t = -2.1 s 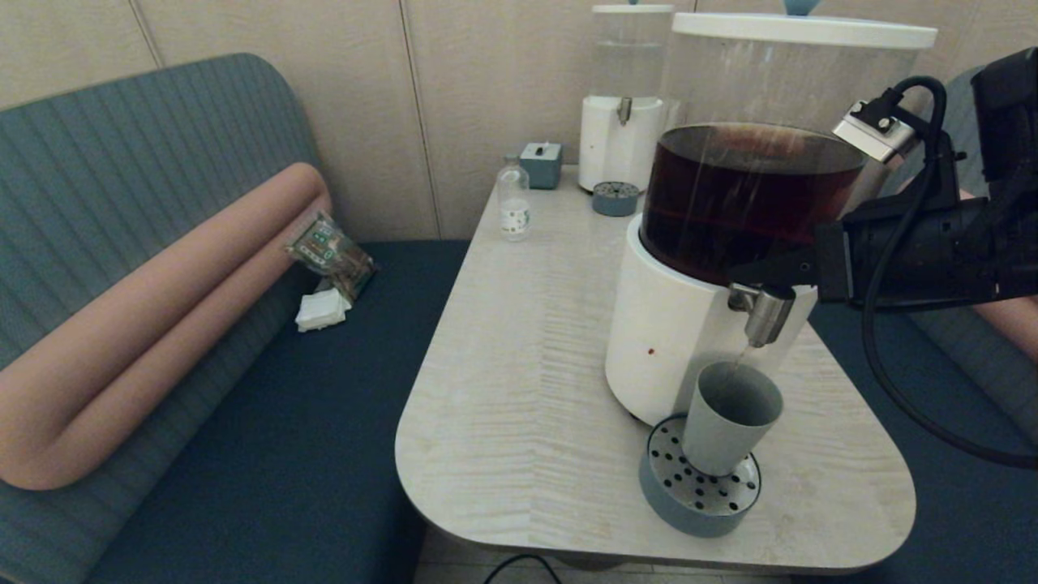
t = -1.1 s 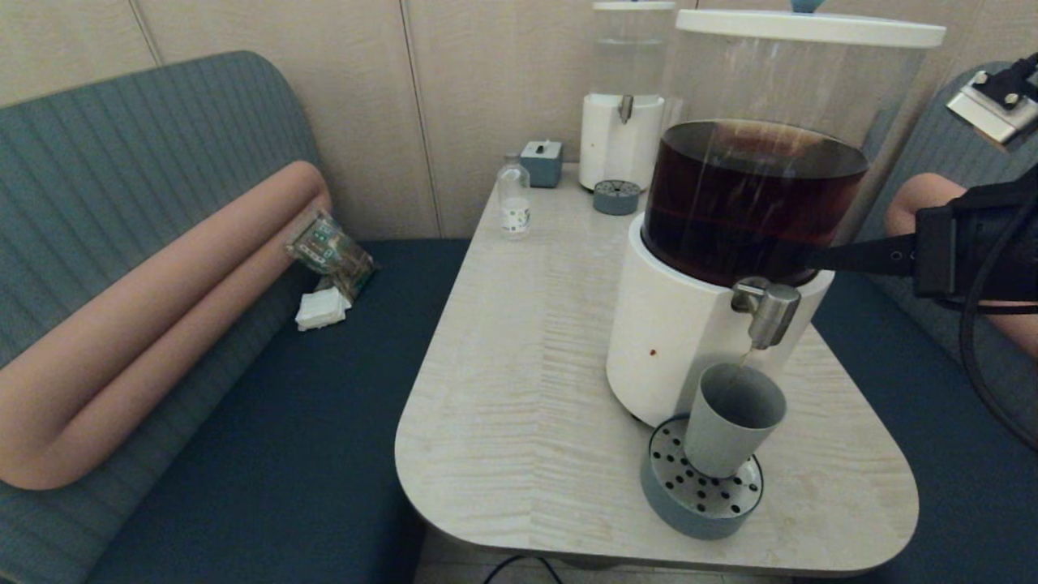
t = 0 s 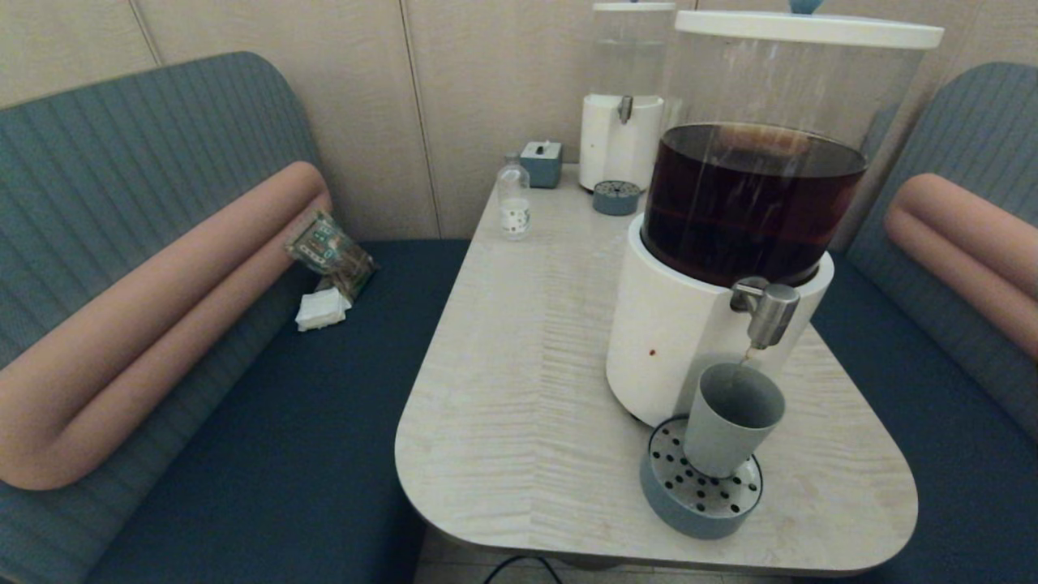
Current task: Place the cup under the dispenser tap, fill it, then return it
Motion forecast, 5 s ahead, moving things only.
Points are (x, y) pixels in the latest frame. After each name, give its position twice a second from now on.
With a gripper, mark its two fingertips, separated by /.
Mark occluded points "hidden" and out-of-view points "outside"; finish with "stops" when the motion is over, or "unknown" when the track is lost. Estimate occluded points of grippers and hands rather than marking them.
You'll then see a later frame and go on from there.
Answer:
robot's left gripper: outside outside outside outside outside outside outside (8, 137)/(8, 136) (430, 208)/(430, 209) (545, 271)/(545, 273) (579, 250)/(579, 252)

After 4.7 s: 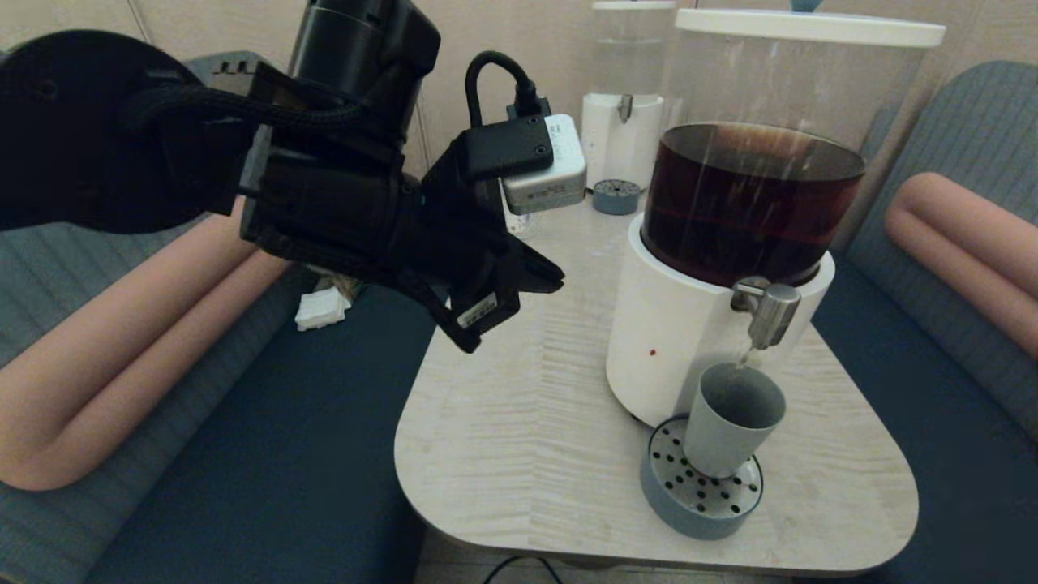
robot's left gripper: (561, 270)/(561, 272) (615, 265)/(616, 268) (712, 306)/(712, 309) (727, 315)/(727, 317) (737, 307)/(737, 309) (744, 299)/(744, 301) (747, 296)/(747, 298) (747, 292)/(748, 295) (747, 285)/(747, 287) (751, 276)/(751, 278) (752, 276)/(752, 278)

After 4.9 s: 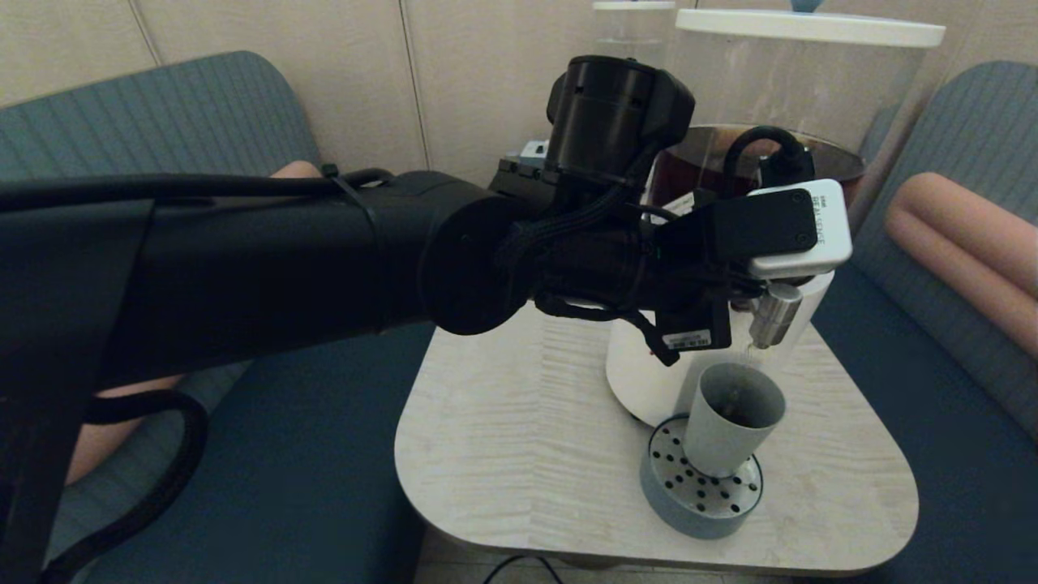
robot's left gripper: (752, 276)/(752, 278) (754, 275)/(754, 277) (765, 261)/(765, 263) (765, 265)/(766, 267) (763, 249)/(764, 251) (732, 231)/(732, 233) (647, 206)/(649, 209) (561, 236)/(563, 237) (574, 326)/(576, 327) (579, 363)/(593, 376) (581, 380)/(627, 434)

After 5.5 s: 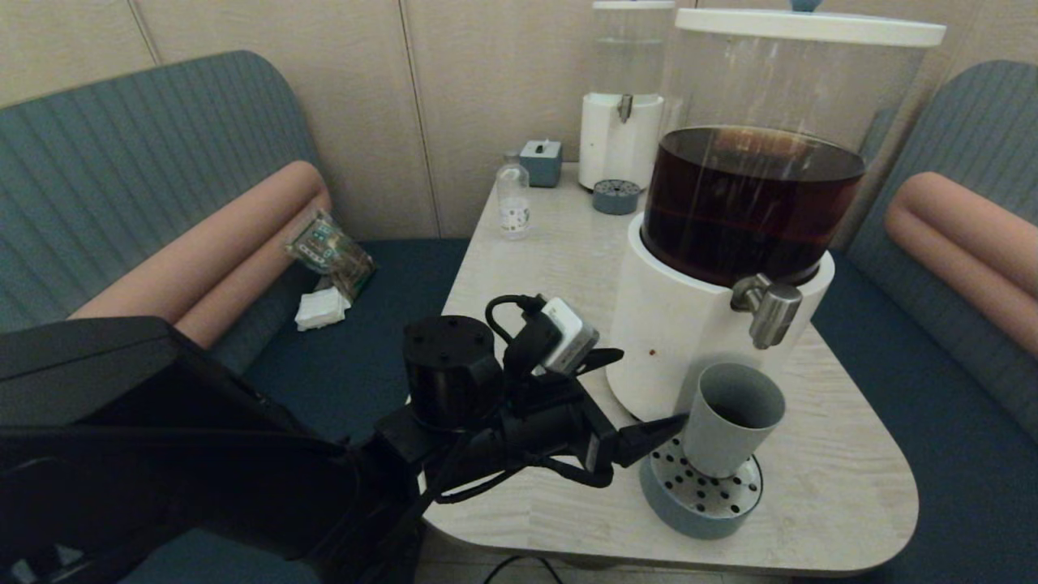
robot's left gripper: (618, 349)/(679, 411) (640, 358)/(705, 425) (648, 361)/(713, 429) (659, 367)/(726, 438) (668, 366)/(735, 436) (675, 367)/(743, 438) (688, 369)/(755, 441) (694, 371)/(760, 442) (703, 369)/(769, 441) stops

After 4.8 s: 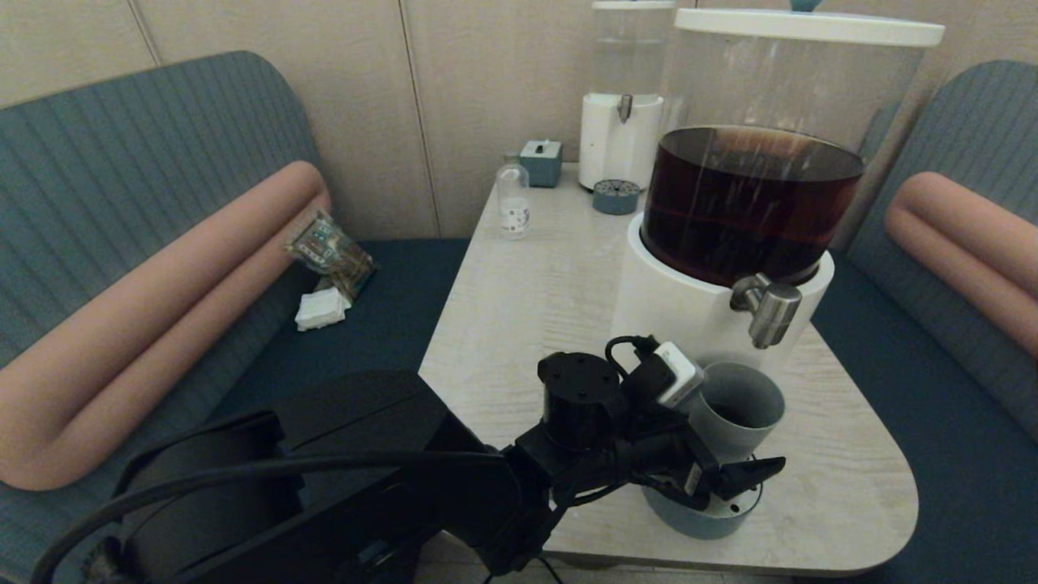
grey cup: (730, 419) (730, 419) (730, 419) (730, 418) (730, 417) (730, 416) (726, 412) (719, 407) (710, 403) (660, 387) (597, 352)
robot's left gripper: (702, 372)/(768, 444) (705, 369)/(771, 440) (709, 361)/(776, 432) (709, 362)/(775, 432) (707, 364)/(773, 433) (705, 369)/(769, 437) (714, 376)/(755, 419) (715, 376)/(756, 418) (704, 374)/(745, 416) (660, 361)/(699, 401) (594, 324)/(630, 355)

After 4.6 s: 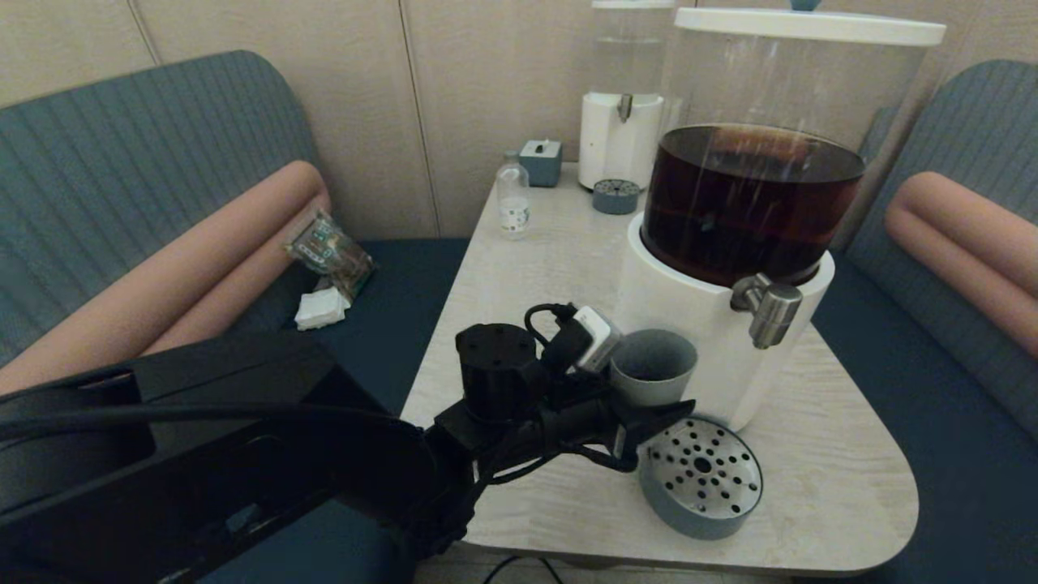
grey cup: (649, 383) (584, 344) (521, 306) (499, 303) (496, 316) stops
robot's left gripper: (646, 355)/(685, 393) (581, 317)/(617, 347) (516, 284)/(549, 305) (489, 281)/(518, 297) (492, 299)/(520, 315) (493, 303)/(520, 319) (489, 304)/(525, 324) (484, 308)/(526, 331) (472, 322)/(517, 349) (446, 332)/(497, 365) (410, 346)/(454, 375)

